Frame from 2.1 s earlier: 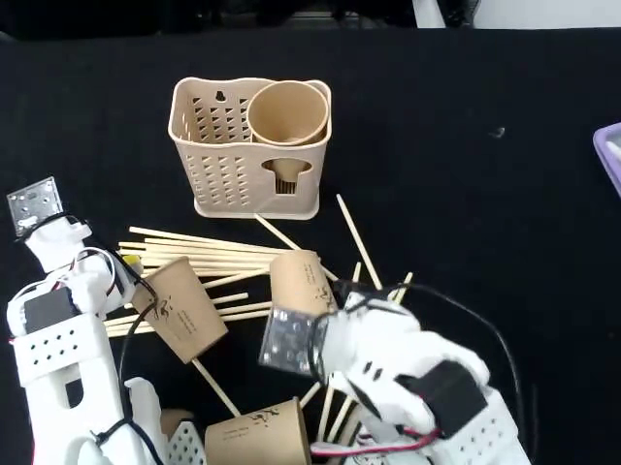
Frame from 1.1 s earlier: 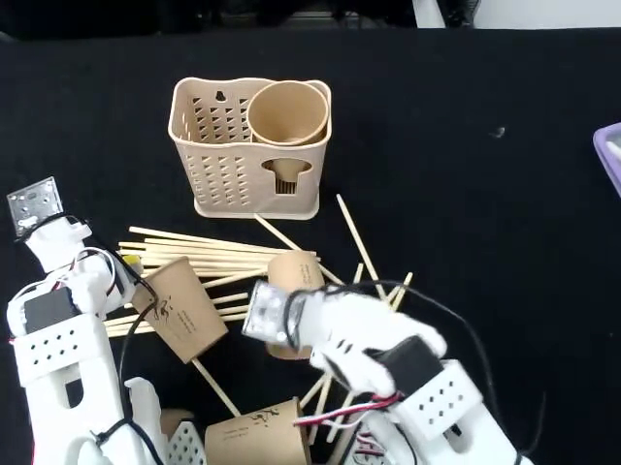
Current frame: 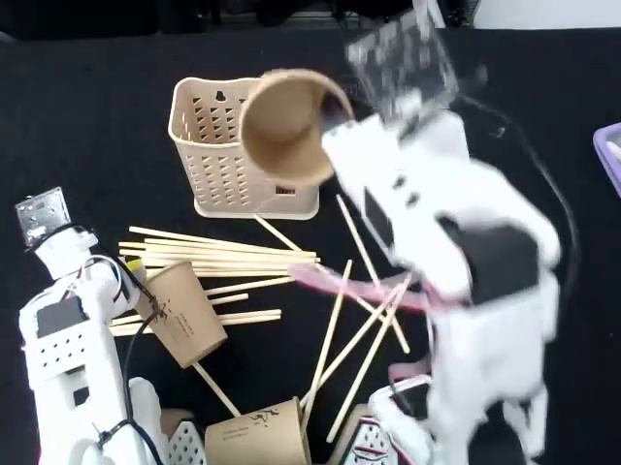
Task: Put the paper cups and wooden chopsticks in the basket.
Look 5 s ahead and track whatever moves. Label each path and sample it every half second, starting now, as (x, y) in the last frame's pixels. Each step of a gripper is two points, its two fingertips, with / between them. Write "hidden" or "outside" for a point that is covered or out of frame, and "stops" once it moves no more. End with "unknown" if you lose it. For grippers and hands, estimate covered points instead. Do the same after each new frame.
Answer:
brown paper cup: (296, 128) (282, 89) (289, 96) (287, 103) (286, 108) stops
left gripper: (137, 264)/(125, 262) (139, 262)/(127, 260) (139, 262)/(127, 260) (139, 262)/(127, 260) (139, 262)/(127, 260) (139, 262)/(127, 260) (126, 261)/(115, 260) (106, 260)/(94, 260) (86, 259)/(74, 260) (81, 258)/(69, 259) (81, 258)/(69, 259)
right gripper: (326, 105)/(340, 95) (310, 72)/(322, 66) (315, 91)/(330, 83) (317, 100)/(339, 87) (311, 176)/(339, 157) (304, 300)/(324, 268) (300, 365)/(309, 323) (295, 388)/(297, 342) (290, 412)/(286, 360) (285, 429)/(277, 386) (286, 427)/(282, 407)

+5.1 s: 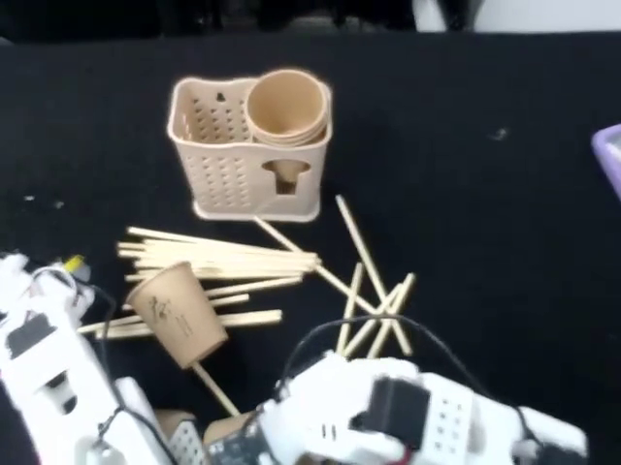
brown paper cup: (258, 446) (274, 361) (312, 259) (340, 158) (303, 102) (281, 85) (278, 90) (283, 98) stops
wooden chopstick: (339, 354) (304, 345) (297, 343) stops
left gripper: (81, 258)/(69, 259) (81, 258)/(69, 259) (79, 256)/(67, 257) (78, 255)/(66, 256) (78, 255)/(66, 256) (78, 255)/(66, 256) (78, 255)/(66, 256) (78, 255)/(66, 256) (106, 252)/(82, 253) (149, 270)/(109, 263) (177, 301)/(132, 283)
right gripper: (287, 426)/(283, 411) (307, 350)/(315, 336) (342, 249)/(355, 240) (368, 147)/(383, 141) (340, 87)/(355, 80) (315, 72)/(330, 66) (319, 86)/(341, 78) (342, 106)/(376, 94) (353, 173)/(386, 163) (356, 254)/(381, 246) (357, 286)/(378, 279)

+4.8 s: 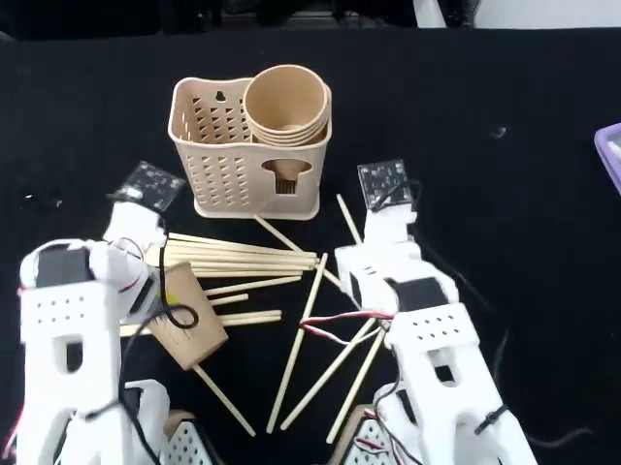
brown paper cup: (180, 316) (182, 317) (182, 321) (182, 324) (181, 326) (186, 331) (188, 330) (167, 306) (147, 284) hidden (91, 61)
wooden chopstick: (189, 326) (189, 326) (189, 326) (189, 326) (189, 326) (189, 326) (189, 326) (179, 308) (169, 290) stops
wooden chopstick: (190, 322) (190, 322) (190, 322) (190, 322) (190, 322) (190, 322) (190, 322) (200, 303) (211, 284) stops
wooden chopstick: (163, 313) (163, 313) (163, 313) (163, 313) (163, 313) (163, 313) (163, 313) (157, 296) (151, 279) stops
wooden chopstick: (213, 293) (213, 293) (213, 293) (213, 293) (213, 293) (213, 293) (213, 293) (187, 276) (161, 260) stops
left gripper: (172, 300)/(124, 283) (184, 302)/(144, 283) (182, 297)/(150, 281) (177, 290)/(154, 280) (173, 292)/(147, 281) (187, 322)/(152, 296) (194, 325)/(162, 302) (179, 300)/(159, 289) (153, 264)/(139, 258) (115, 181)/(97, 175) (146, 98)/(128, 90)
right gripper: (357, 286)/(378, 279) (357, 286)/(378, 279) (359, 285)/(380, 278) (361, 284)/(382, 277) (362, 284)/(383, 277) (362, 284)/(383, 277) (362, 284)/(383, 277) (367, 281)/(388, 276) (373, 279)/(393, 274) (380, 276)/(400, 273) (393, 271)/(412, 272)

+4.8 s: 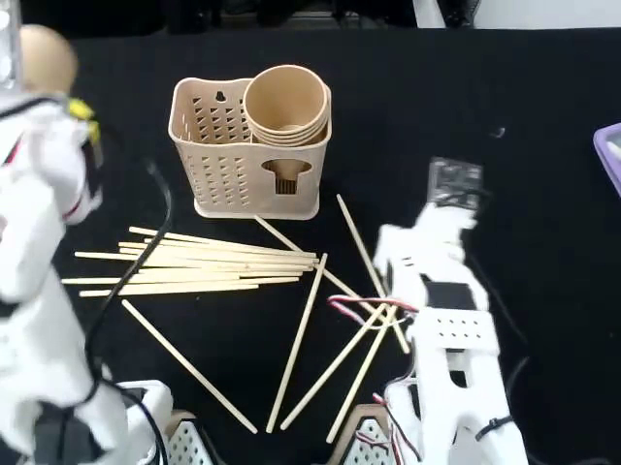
brown paper cup: (29, 68) (184, 51) (249, 45) (247, 51) (254, 70) (269, 93) (285, 98) stops
left gripper: (83, 105)/(66, 97) (239, 88)/(221, 80) (302, 84)/(284, 76) (297, 93)/(279, 84) (301, 110)/(283, 100) (305, 116)/(280, 105) (316, 67)/(266, 63) (303, 39)/(245, 41) (195, 79)/(147, 74) (122, 164)/(96, 160) (112, 232)/(99, 232)
right gripper: (392, 271)/(411, 271) (394, 271)/(413, 272) (395, 271)/(414, 272) (395, 271)/(414, 272) (395, 271)/(414, 272) (395, 271)/(414, 272) (395, 271)/(414, 272) (395, 271)/(414, 272) (395, 271)/(414, 272) (389, 272)/(410, 272) (380, 301)/(405, 286)

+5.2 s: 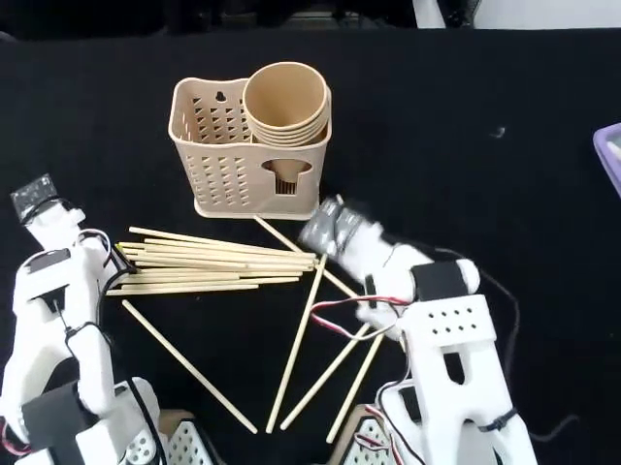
wooden chopstick: (342, 356) (342, 356) (342, 356) (352, 369) (352, 369) (352, 369) (352, 369) (352, 369) (353, 368) (349, 371) hidden
wooden chopstick: (370, 357) (370, 357) (370, 357) (383, 375) (383, 375) (383, 375) (383, 375) (383, 375) (380, 369) (376, 371) hidden
right gripper: (376, 320)/(404, 295) (392, 347)/(388, 308) (386, 360)/(375, 325) (390, 374)/(375, 334) (375, 373)/(362, 339) (360, 386)/(345, 353) (347, 389)/(337, 355) (326, 409)/(315, 376) (318, 394)/(313, 376) (322, 371)/(321, 360) (333, 300)/(338, 290)

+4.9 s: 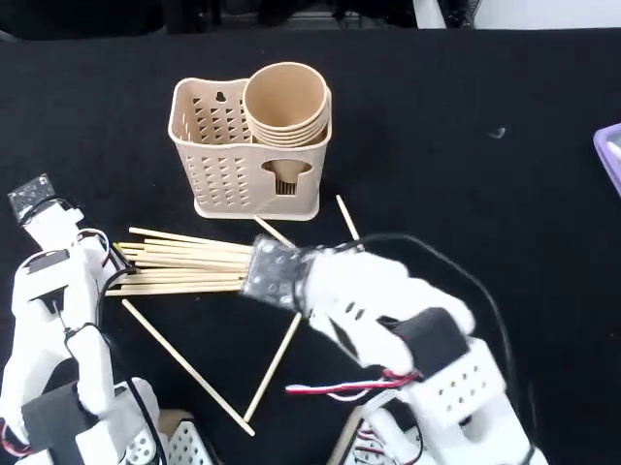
wooden chopstick: hidden (335, 223) (296, 262) (257, 301) (218, 340) (218, 340) (218, 340) (218, 340) (218, 341) (219, 343) (219, 346)
wooden chopstick: hidden (342, 221) (302, 185) (262, 150) (222, 114) (212, 120) (212, 122) (206, 125) stops
wooden chopstick: (211, 284) (211, 284) (211, 284) (211, 284) (211, 284) (211, 284) (211, 284) (211, 284) (212, 284) (217, 287) (223, 290)
wooden chopstick: (151, 279) (151, 279) (151, 279) (151, 279) (151, 279) (151, 279) (151, 279) (151, 279) (154, 280) (167, 284) (181, 288)
wooden chopstick: (161, 260) (161, 260) (161, 260) (161, 260) (161, 260) (161, 260) (161, 260) (161, 260) (163, 258) (174, 251) (185, 244)
left gripper: (118, 246)/(107, 246) (118, 246)/(107, 246) (118, 246)/(107, 246) (118, 246)/(107, 246) (118, 246)/(107, 246) (118, 246)/(107, 246) (114, 247)/(102, 248) (86, 255)/(75, 257) (55, 265)/(45, 267) stops
right gripper: (336, 322)/(340, 311) (324, 214)/(333, 206) (283, 143)/(305, 138) (243, 73)/(277, 69) (202, 2)/(248, 0) (196, 27)/(258, 12) (208, 89)/(275, 64) (229, 262)/(260, 220) (229, 300)/(250, 249) (258, 301)/(277, 259) (287, 302)/(304, 269)

